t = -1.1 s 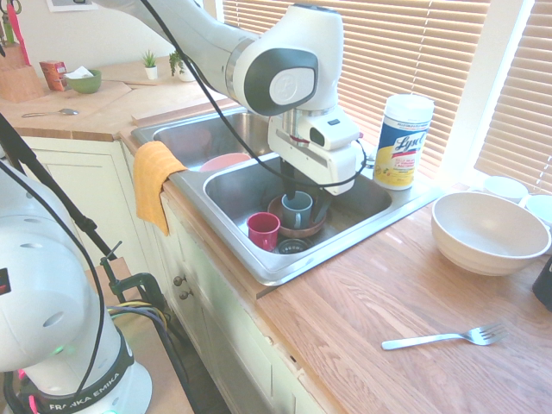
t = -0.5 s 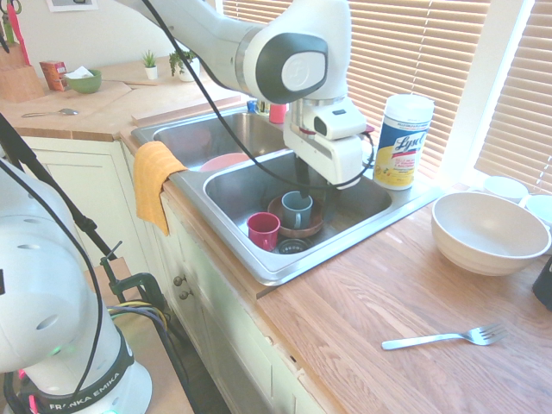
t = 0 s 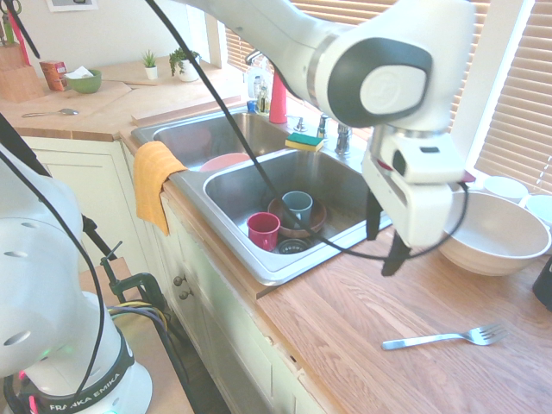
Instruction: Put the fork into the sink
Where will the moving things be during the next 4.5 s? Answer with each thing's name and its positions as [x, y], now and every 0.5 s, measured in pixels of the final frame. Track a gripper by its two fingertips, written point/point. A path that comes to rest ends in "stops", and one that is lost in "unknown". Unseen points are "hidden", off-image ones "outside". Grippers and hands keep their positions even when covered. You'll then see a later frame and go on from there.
silver fork: [447, 337] [447, 337] [447, 337] [447, 337] [447, 336] [452, 317] [418, 239] [364, 189] [332, 214] [310, 231]
robot gripper: [372, 239]/[386, 275] [413, 291]/[440, 337] [423, 305]/[445, 342] [432, 316]/[448, 344] [440, 327]/[449, 344] [449, 316]/[453, 321] [419, 237]/[422, 242] [366, 187]/[368, 191] [332, 213]/[335, 217] [310, 230]/[312, 235]

